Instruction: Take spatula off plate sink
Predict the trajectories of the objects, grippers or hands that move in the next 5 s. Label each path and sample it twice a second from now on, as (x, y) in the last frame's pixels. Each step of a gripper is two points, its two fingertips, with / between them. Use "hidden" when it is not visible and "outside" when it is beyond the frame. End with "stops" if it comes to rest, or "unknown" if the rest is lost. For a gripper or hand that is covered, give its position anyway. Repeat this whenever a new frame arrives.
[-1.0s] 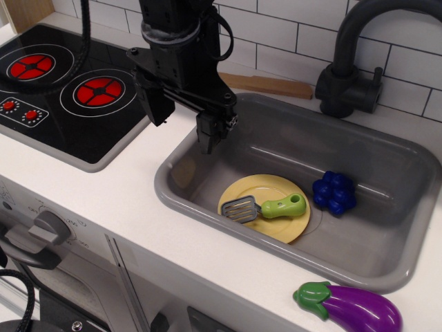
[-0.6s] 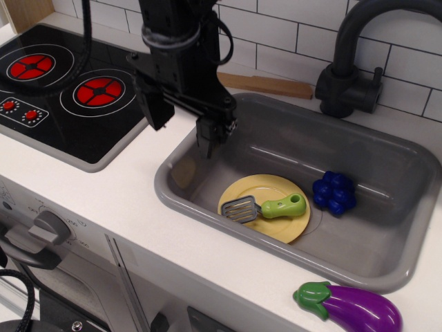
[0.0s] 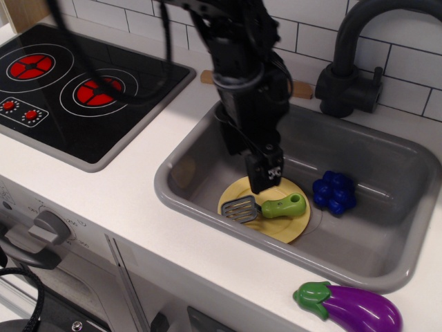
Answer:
spatula with green handle: (264, 207) (264, 207) (264, 207) (264, 207) (264, 207) (266, 210) (271, 196) (309, 200) (355, 215) (362, 223) (368, 230)
black robot gripper: (233, 152)/(258, 191) (259, 181)/(279, 224) (257, 185)/(276, 229) (262, 188)/(280, 231) (264, 192)/(282, 234) (273, 207)/(279, 223) (278, 192)/(284, 208) (317, 192)/(329, 205) (357, 205)/(376, 217) (351, 202)/(387, 220) (345, 199)/(399, 223)

